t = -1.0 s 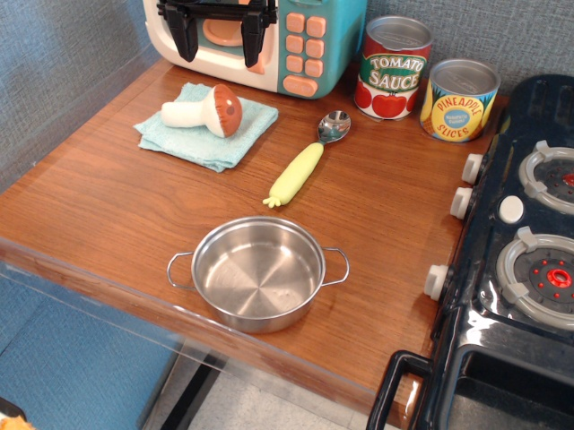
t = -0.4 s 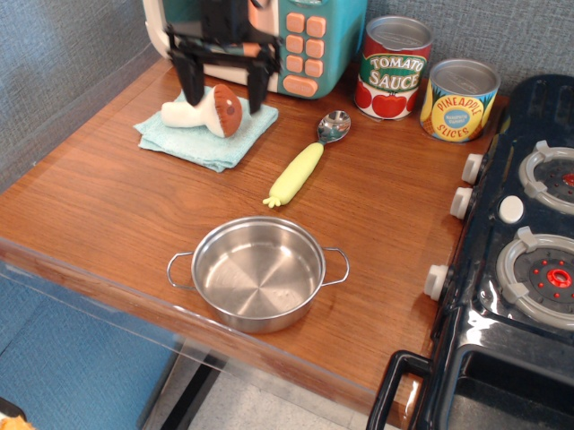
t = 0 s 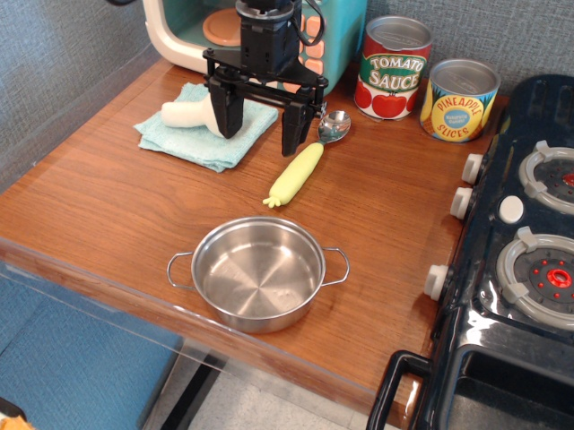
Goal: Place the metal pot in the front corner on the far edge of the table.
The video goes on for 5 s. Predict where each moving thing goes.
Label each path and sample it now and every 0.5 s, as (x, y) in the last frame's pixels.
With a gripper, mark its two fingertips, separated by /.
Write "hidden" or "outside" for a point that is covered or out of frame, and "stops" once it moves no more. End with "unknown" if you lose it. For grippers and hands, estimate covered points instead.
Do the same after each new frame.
metal pot: (258, 274) (258, 274) (258, 274) (258, 274) (258, 274) (264, 271) (218, 211) (154, 178) (91, 146) (77, 173) (73, 179)
black robot gripper: (229, 137)/(288, 155) (238, 212)/(298, 248) (221, 266)/(282, 306) (240, 300)/(300, 341) (277, 310)/(318, 340) (297, 317)/(312, 330) (271, 231)/(279, 235) (208, 194)/(217, 197) (145, 158)/(154, 159) (131, 182)/(140, 183) (114, 190)/(146, 193)

